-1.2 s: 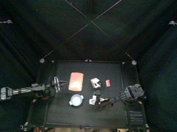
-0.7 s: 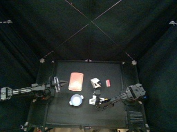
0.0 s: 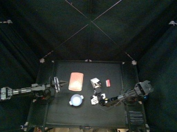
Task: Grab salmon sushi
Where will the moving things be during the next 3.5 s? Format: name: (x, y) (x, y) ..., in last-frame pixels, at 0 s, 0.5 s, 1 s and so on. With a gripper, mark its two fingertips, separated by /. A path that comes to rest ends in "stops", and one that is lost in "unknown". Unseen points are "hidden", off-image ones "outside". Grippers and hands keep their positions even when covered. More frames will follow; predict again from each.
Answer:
robot's right gripper: (90, 98)/(94, 95) (96, 93)/(101, 91) (105, 87)/(109, 86) (108, 83)/(113, 83) (107, 83)/(112, 83) stops

